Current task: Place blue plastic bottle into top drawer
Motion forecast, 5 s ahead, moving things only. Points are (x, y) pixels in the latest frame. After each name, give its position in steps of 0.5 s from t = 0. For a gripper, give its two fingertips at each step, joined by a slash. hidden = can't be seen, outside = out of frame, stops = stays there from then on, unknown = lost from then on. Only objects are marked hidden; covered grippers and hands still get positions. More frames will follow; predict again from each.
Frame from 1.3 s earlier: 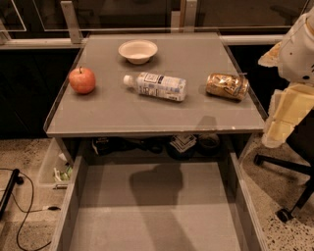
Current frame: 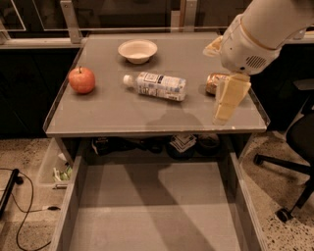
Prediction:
robot gripper with yellow fingers: (219, 122)/(205, 51) (216, 122)/(204, 53) (203, 117)/(195, 52) (186, 109)/(181, 50) (168, 101)/(167, 49) (161, 103)/(164, 58) (155, 105)/(160, 68) (152, 101)/(156, 75) (152, 98)/(154, 78) (151, 95)/(154, 77) (154, 99)/(156, 78)

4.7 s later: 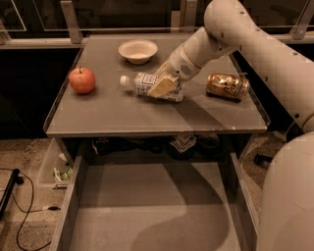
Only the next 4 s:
clear plastic bottle with blue-white label: (154, 87) (158, 92) (170, 105) (188, 141) (192, 175) (190, 183) (188, 186) stops
robot gripper with yellow fingers: (151, 94)/(154, 76) (156, 101)/(157, 79) (170, 117)/(170, 89) (184, 153)/(187, 124) (187, 185)/(191, 160) (187, 192)/(191, 169) (185, 195)/(190, 173) stops

